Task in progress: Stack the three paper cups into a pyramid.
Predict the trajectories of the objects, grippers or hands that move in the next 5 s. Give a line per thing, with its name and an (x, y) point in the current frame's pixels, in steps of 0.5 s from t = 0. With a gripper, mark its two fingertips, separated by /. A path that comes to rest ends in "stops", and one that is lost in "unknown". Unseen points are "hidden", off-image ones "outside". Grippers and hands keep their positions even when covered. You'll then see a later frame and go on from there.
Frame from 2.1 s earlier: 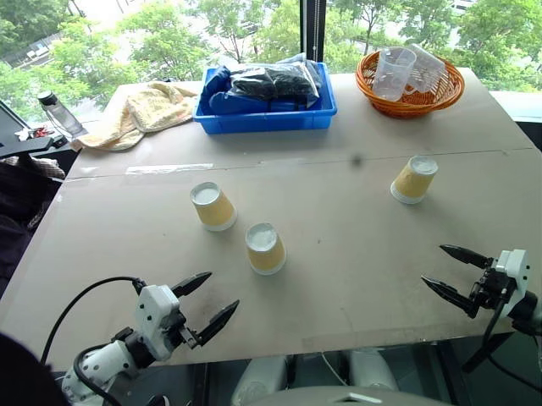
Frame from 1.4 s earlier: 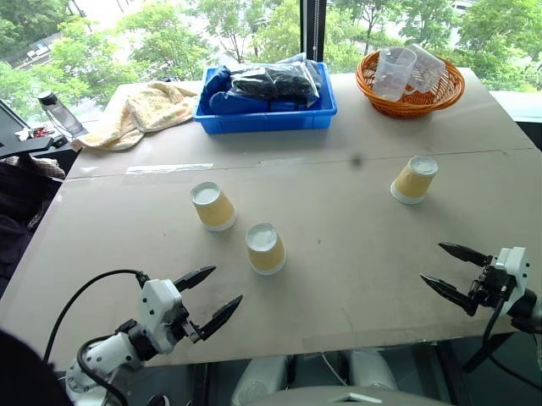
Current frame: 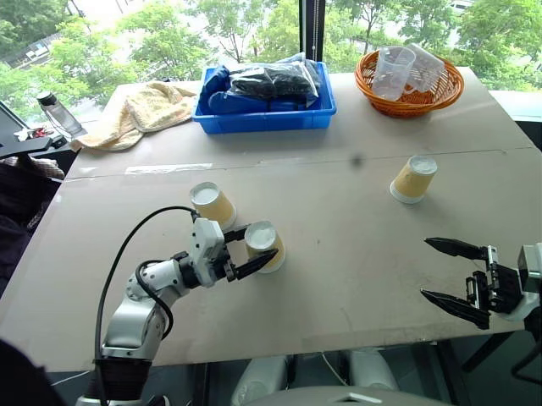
yellow paper cup: (265, 247) (293, 230) (332, 233) (352, 242) (353, 242) (355, 242) (357, 243) (357, 243) (357, 243) (362, 244) (367, 246)
yellow paper cup: (213, 207) (217, 205) (216, 205) (214, 206) (215, 205) (218, 204) (221, 203) (223, 201) (241, 197) (284, 221) (326, 244)
left gripper: (261, 224)/(279, 250) (290, 209)/(306, 232) (336, 211)/(348, 238) (355, 211)/(367, 246) (294, 184)/(321, 214) (211, 168)/(251, 180) (199, 188)/(237, 195) (204, 183)/(238, 189) (228, 176)/(256, 182) (280, 197)/(301, 212) (332, 217)/(346, 243)
right gripper: (424, 240)/(420, 290) (431, 237)/(425, 287) (445, 242)/(436, 290) (453, 246)/(442, 293) (448, 229)/(438, 277) (437, 205)/(431, 253) (431, 197)/(427, 244) (432, 199)/(426, 246) (433, 201)/(425, 248) (441, 209)/(431, 254) (449, 217)/(436, 260)

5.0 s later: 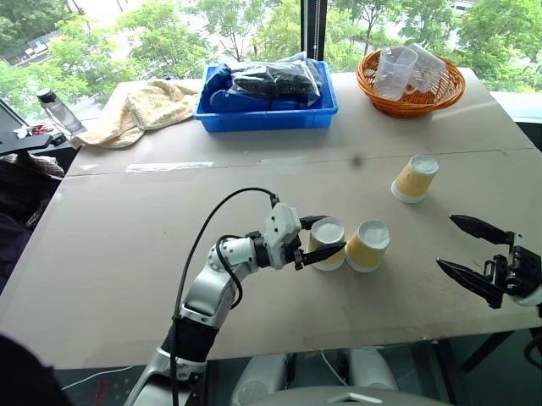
yellow paper cup: (414, 179) (413, 179) (412, 179) (412, 178) (410, 177) (403, 172) (386, 177) (357, 197) (348, 214) stops
left gripper: (332, 217)/(346, 243) (329, 212)/(345, 246) (325, 205)/(342, 248) (295, 195)/(307, 244) (238, 172)/(246, 219) (223, 171)/(233, 218) (221, 172)/(231, 219) (223, 169)/(232, 219) (228, 170)/(236, 219) (232, 182)/(242, 228) (239, 228)/(263, 256)
right gripper: (449, 217)/(436, 260) (451, 212)/(436, 252) (453, 205)/(437, 243) (460, 181)/(433, 206) (442, 155)/(408, 167) (419, 153)/(390, 163) (400, 159)/(376, 173) (370, 173)/(348, 202) (359, 185)/(342, 229) (385, 198)/(374, 240) (430, 222)/(411, 253)

